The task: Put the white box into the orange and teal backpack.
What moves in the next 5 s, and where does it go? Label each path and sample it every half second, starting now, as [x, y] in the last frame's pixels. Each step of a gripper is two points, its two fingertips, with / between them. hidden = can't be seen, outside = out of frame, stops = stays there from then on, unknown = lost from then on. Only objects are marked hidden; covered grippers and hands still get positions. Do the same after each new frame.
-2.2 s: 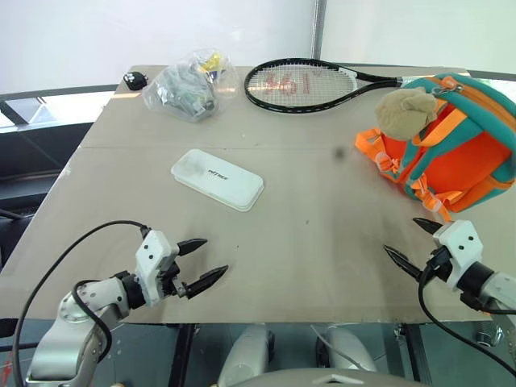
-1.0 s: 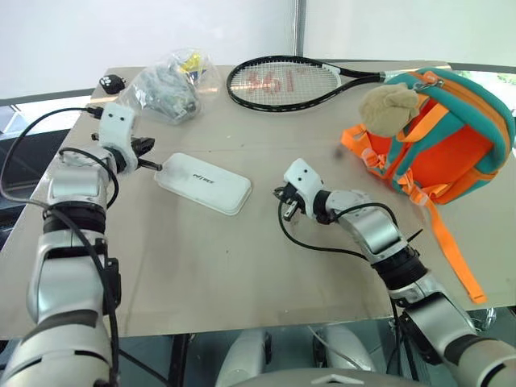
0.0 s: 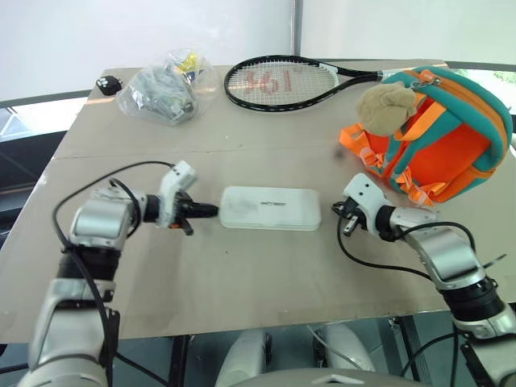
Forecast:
white flat plastic box: [270, 208] [292, 212] [292, 212] [262, 211] [261, 201] [268, 186] [253, 153] [233, 104] [255, 105] [304, 130] [340, 143]
orange and teal backpack: [435, 134] [438, 135] [437, 135] [440, 137] [442, 139] [444, 137] [433, 129] [393, 139] [364, 157] [371, 158] [380, 158]
beige plush keychain: [385, 108] [389, 109] [387, 109] [391, 111] [393, 112] [398, 108] [386, 81] [336, 82] [338, 135] [344, 119] [340, 101]
left gripper: [217, 208]/[218, 211] [220, 219]/[223, 220] [232, 214]/[236, 215] [241, 214]/[245, 212] [249, 204]/[254, 201] [256, 189]/[260, 185] [246, 160]/[249, 154] [226, 120]/[228, 110] [242, 122]/[246, 113] [290, 142]/[299, 145] [327, 151]/[335, 162]
right gripper: [331, 208]/[334, 205] [343, 209]/[346, 206] [340, 207]/[343, 204] [311, 210]/[313, 206] [345, 196]/[367, 185] [389, 167]/[428, 152] [377, 118]/[408, 108] [347, 130]/[377, 120] [354, 167]/[375, 154] [354, 169]/[375, 156] [350, 169]/[372, 157]

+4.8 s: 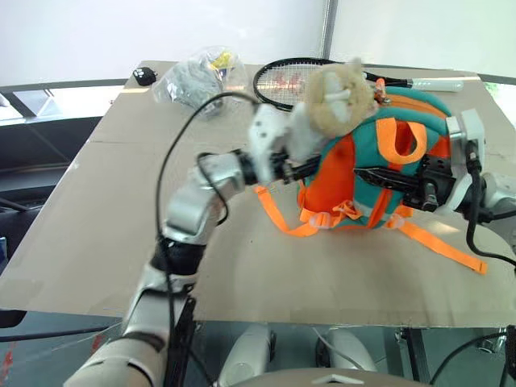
white flat plastic box: [331, 135] [355, 153] [351, 157] [349, 161] hidden hidden hidden hidden hidden hidden hidden
orange and teal backpack: [376, 157] [387, 160] [379, 158] [379, 158] [373, 145] [358, 137] [343, 129] [344, 130] [351, 137] [352, 137] [352, 133]
beige plush keychain: [339, 98] [343, 104] [327, 111] [333, 91] [324, 72] [287, 104] [250, 135] [241, 154] [248, 168] [260, 185] [274, 189]
left gripper: [318, 146]/[329, 156] [339, 160]/[344, 171] [262, 130]/[274, 145] [327, 92]/[337, 92] [315, 72]/[321, 66] [279, 105]/[284, 99] [244, 138]/[247, 132] [232, 156]/[239, 153] [237, 168]/[249, 170] [237, 189]/[256, 198] [213, 216]/[235, 235]
right gripper: [353, 170]/[375, 157] [345, 168]/[368, 156] [354, 169]/[375, 158] [358, 171]/[379, 160] [365, 147]/[385, 139] [368, 138]/[387, 128] [370, 129]/[388, 117] [367, 140]/[389, 123] [360, 163]/[390, 140] [364, 189]/[393, 165] [406, 231]/[436, 205]

